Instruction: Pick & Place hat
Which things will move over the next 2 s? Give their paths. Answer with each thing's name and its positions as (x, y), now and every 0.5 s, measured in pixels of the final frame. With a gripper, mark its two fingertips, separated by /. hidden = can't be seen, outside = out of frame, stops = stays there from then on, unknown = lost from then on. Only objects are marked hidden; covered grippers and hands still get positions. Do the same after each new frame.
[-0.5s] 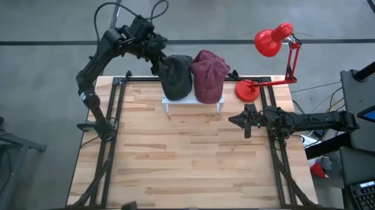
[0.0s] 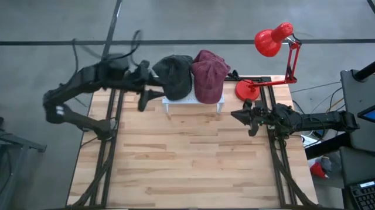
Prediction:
robot's left gripper: (167, 85)/(168, 93) (160, 112)/(161, 119) (142, 125)/(144, 131) (144, 131)/(145, 138) (156, 132)/(153, 139)
robot's right gripper: (230, 114)/(230, 113) (231, 124)/(231, 123) (236, 127)/(236, 126) (238, 128)/(237, 127) (236, 130)/(236, 129)

